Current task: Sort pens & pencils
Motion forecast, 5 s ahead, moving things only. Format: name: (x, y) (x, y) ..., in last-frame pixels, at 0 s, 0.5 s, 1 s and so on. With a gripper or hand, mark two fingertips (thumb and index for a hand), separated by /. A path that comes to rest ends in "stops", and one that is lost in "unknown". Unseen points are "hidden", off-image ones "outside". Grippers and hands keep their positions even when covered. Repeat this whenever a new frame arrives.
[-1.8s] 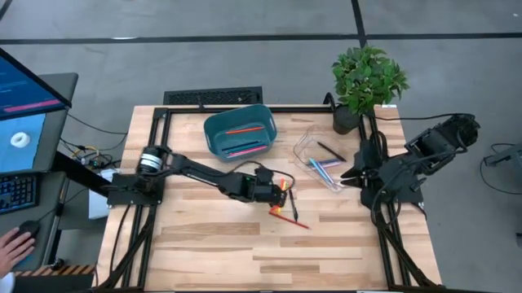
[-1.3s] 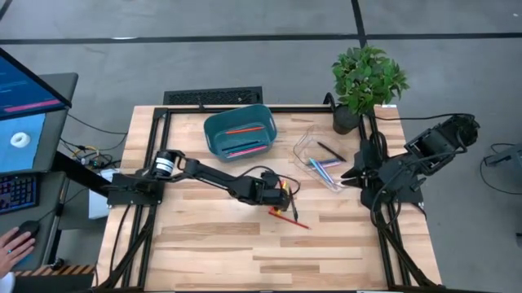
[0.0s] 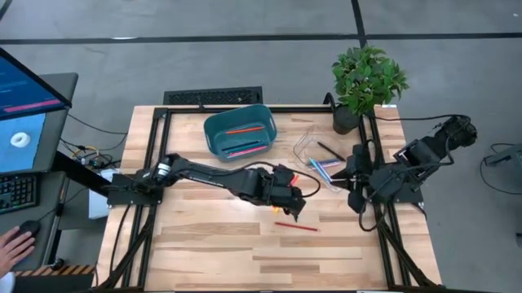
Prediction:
orange pen: (286, 193) (289, 174) (289, 171) (289, 172) (295, 163) (326, 156) (330, 160) (327, 164) (327, 166) stops
human hand: (2, 238)/(19, 227) (2, 238)/(18, 227) (2, 238)/(19, 228) (2, 240)/(19, 231) (1, 239)/(17, 230) (0, 241)/(14, 232) (2, 245)/(17, 243) outside outside outside outside
robot's left gripper: (287, 189)/(288, 189) (285, 172)/(286, 173) (289, 171)/(290, 173) (289, 170)/(290, 171) (283, 173)/(291, 180) (268, 180)/(278, 187) (268, 181)/(277, 188) (275, 195)/(285, 206) (308, 221)/(312, 234) (296, 226)/(296, 239) (288, 222)/(289, 234)
robot's right gripper: (332, 182)/(333, 176) (311, 176)/(310, 164) (290, 175)/(286, 162) (289, 170)/(288, 168) (289, 159)/(289, 157) (328, 142)/(329, 140) (330, 152)/(331, 149) (335, 161)/(339, 150) (353, 165)/(356, 155) (358, 168)/(360, 158) (358, 168)/(360, 158)

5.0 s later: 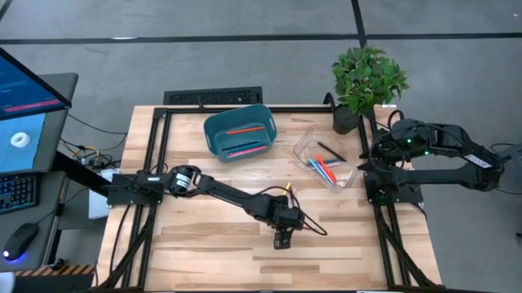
red pencil: (297, 226) (297, 226) (293, 212) (283, 180) (265, 133) (251, 133) (237, 134) hidden (234, 134) stops
robot's left gripper: (288, 222)/(289, 234) (282, 227)/(282, 228) (297, 227)/(297, 227) (296, 184)/(296, 184) (255, 139)/(255, 139) (236, 137)/(236, 138) (232, 136)/(235, 140) (262, 147)/(268, 154) (277, 191)/(284, 197) (277, 198)/(284, 203) (278, 204)/(279, 205)
robot's right gripper: (358, 168)/(360, 158) (358, 168)/(360, 158) (356, 167)/(359, 157) (349, 160)/(349, 149) (349, 160)/(349, 149) (349, 160)/(350, 150) (349, 160)/(350, 150) (350, 161)/(351, 151) (350, 162)/(351, 152) (353, 165)/(354, 155) (353, 165)/(354, 155)

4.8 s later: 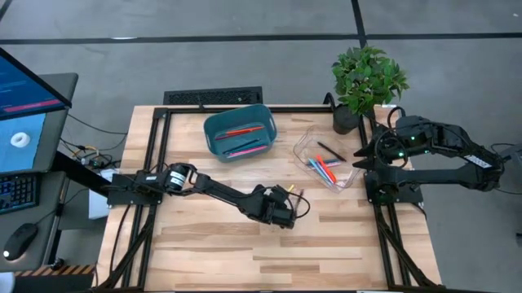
yellow pen: (284, 199) (291, 185) (312, 149) (313, 147) (315, 145) (318, 147) (322, 155) (326, 163) (330, 168) stops
robot's left gripper: (278, 204)/(279, 205) (286, 194)/(287, 195) (310, 159)/(312, 161) (313, 152)/(315, 154) (316, 150)/(318, 152) (312, 151)/(316, 156) (293, 171)/(301, 178) (291, 180)/(299, 186) (292, 194)/(300, 200) (291, 206)/(298, 211) (286, 205)/(288, 206)
robot's right gripper: (353, 165)/(354, 155) (350, 162)/(351, 152) (332, 153)/(330, 142) (324, 151)/(317, 138) (315, 150)/(312, 143) (319, 131)/(319, 129) (332, 152)/(333, 150) (332, 159)/(332, 158) (334, 163)/(341, 150) (349, 161)/(357, 148) (354, 161)/(362, 149)

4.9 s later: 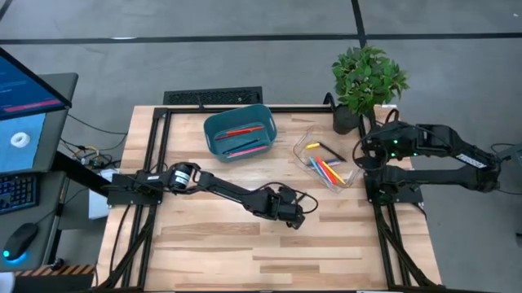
black pen: (294, 204) (290, 199) hidden hidden (293, 192) (310, 163) (314, 158) (317, 153) (322, 154) (327, 159) (332, 164)
robot's left gripper: (287, 204)/(290, 207) (289, 200)/(289, 200) (296, 187)/(296, 188) (289, 191)/(295, 200) (289, 198)/(289, 199) (310, 161)/(311, 162) (318, 148)/(319, 149) (320, 149)/(321, 150) (320, 149)/(322, 151) (300, 149)/(307, 157) (279, 148)/(286, 156)
robot's right gripper: (354, 161)/(362, 149) (353, 161)/(360, 149) (353, 160)/(357, 149) (353, 161)/(357, 150) (354, 163)/(357, 151) (349, 151)/(349, 139) (331, 152)/(325, 136) (319, 153)/(314, 138) (317, 149)/(316, 146) (332, 131)/(333, 128) (327, 155)/(329, 151)

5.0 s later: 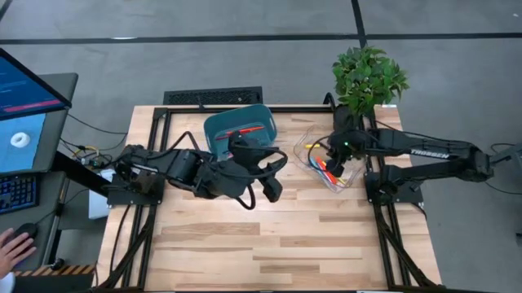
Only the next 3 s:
robot's left gripper: (279, 148)/(286, 156) (272, 165)/(278, 174) (186, 154)/(189, 163) (182, 183)/(181, 189) (185, 191)/(183, 197) stops
robot's right gripper: (327, 155)/(329, 151) (327, 153)/(333, 137) (384, 137)/(387, 121) (350, 145)/(349, 131) (329, 169)/(327, 152) (327, 172)/(327, 155) (327, 172)/(327, 155)

